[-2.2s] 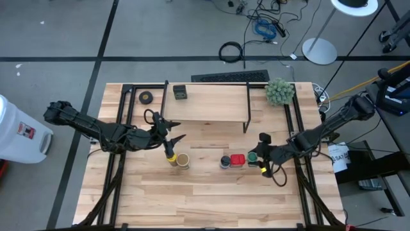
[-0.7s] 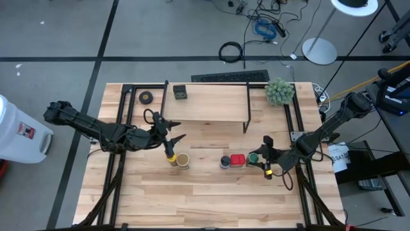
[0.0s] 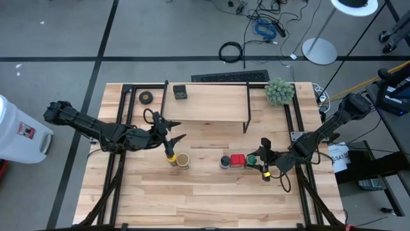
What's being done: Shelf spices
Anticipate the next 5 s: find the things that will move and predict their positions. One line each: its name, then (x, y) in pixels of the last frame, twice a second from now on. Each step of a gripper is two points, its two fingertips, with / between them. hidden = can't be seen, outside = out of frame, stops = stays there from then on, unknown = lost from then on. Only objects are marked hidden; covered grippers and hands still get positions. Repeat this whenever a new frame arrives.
robot's left gripper: (182, 123)/(186, 134) (182, 123)/(186, 134) (180, 110)/(186, 122) (168, 83)/(174, 93) (175, 79)/(179, 90) (177, 81)/(180, 92) (177, 79)/(180, 94) (179, 80)/(182, 96) stops
robot's right gripper: (247, 165)/(247, 156) (246, 165)/(247, 155) (247, 164)/(247, 152) (247, 159)/(247, 145) stops

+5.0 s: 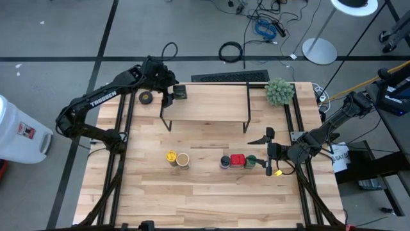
dark square spice tin: (180, 92) (180, 92) (180, 92) (180, 93) (180, 93) (181, 94) (183, 97) (178, 102) (172, 117) (166, 136) (160, 154)
robot's left gripper: (179, 83)/(181, 96) (178, 84)/(180, 97) (178, 86)/(180, 95) (178, 88)/(179, 94) (178, 88)/(179, 94) (178, 88)/(179, 94) (181, 92)/(182, 98) (176, 94)/(177, 100) (169, 111)/(169, 117) (161, 128)/(160, 134) (160, 147)/(159, 154)

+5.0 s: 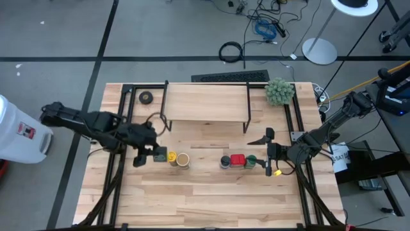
robot's left gripper: (160, 147)/(159, 154) (156, 153)/(157, 160) (156, 151)/(157, 157) (161, 151)/(161, 158) (161, 152)/(162, 158) (162, 152)/(162, 158) (164, 154)/(165, 160) (164, 152)/(165, 163) (166, 152)/(167, 164) (166, 144)/(169, 157) (168, 142)/(172, 155)

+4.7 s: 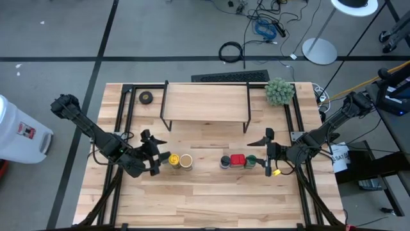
robot's left gripper: (167, 143)/(171, 156) (169, 139)/(174, 152) (171, 134)/(176, 147) (170, 135)/(176, 147) (172, 135)/(177, 146) (176, 142)/(179, 153) (178, 142)/(180, 147) (180, 147)/(180, 148) (178, 141)/(179, 143) (170, 127)/(171, 128) (171, 126)/(172, 127)
robot's right gripper: (246, 157)/(247, 145) (245, 157)/(245, 149) (242, 159)/(242, 152) (241, 158)/(241, 150) (241, 158)/(242, 150) (240, 162)/(240, 155) (241, 161)/(241, 158) (241, 159)/(241, 159) (238, 148)/(238, 148) (235, 128)/(235, 128) (243, 141)/(243, 141)

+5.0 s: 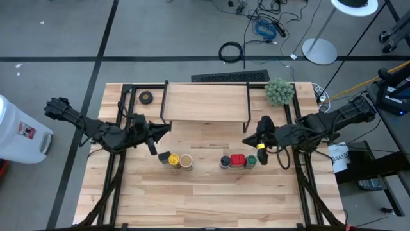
robot's left gripper: (171, 126)/(172, 127) (171, 136)/(172, 138) (166, 138)/(168, 143) (162, 147)/(164, 154) (162, 147)/(166, 161) (161, 149)/(167, 162) (162, 146)/(167, 160) (162, 147)/(166, 162) (164, 151)/(168, 165) (161, 151)/(164, 161) (163, 157)/(164, 163)
robot's right gripper: (243, 141)/(243, 141) (253, 151)/(253, 151) (252, 150)/(252, 150) (250, 151)/(250, 150) (248, 151)/(248, 151) (248, 153)/(248, 152) (248, 153)/(248, 152) (246, 147)/(246, 146) stops

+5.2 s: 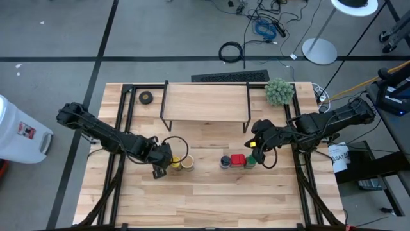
dark square spice tin: (165, 158) (164, 151) (166, 136) (168, 125) (171, 114) (173, 103) stops
robot's left gripper: (163, 157)/(165, 163) (159, 153)/(160, 159) (160, 133)/(161, 140) (165, 102)/(166, 110) (172, 95)/(172, 102) (168, 98)/(167, 105) (170, 101)/(169, 107) (171, 99)/(169, 107) (174, 89)/(173, 99) (174, 90)/(176, 100) (179, 101)/(184, 109)
robot's right gripper: (245, 145)/(245, 144) (245, 145)/(245, 144) (245, 145)/(245, 144) (244, 145)/(245, 144) (241, 145)/(241, 144) (241, 145)/(241, 144) (241, 145)/(241, 144) (241, 145)/(241, 144) (241, 144)/(241, 144) (239, 143)/(239, 143) (234, 143)/(234, 143)

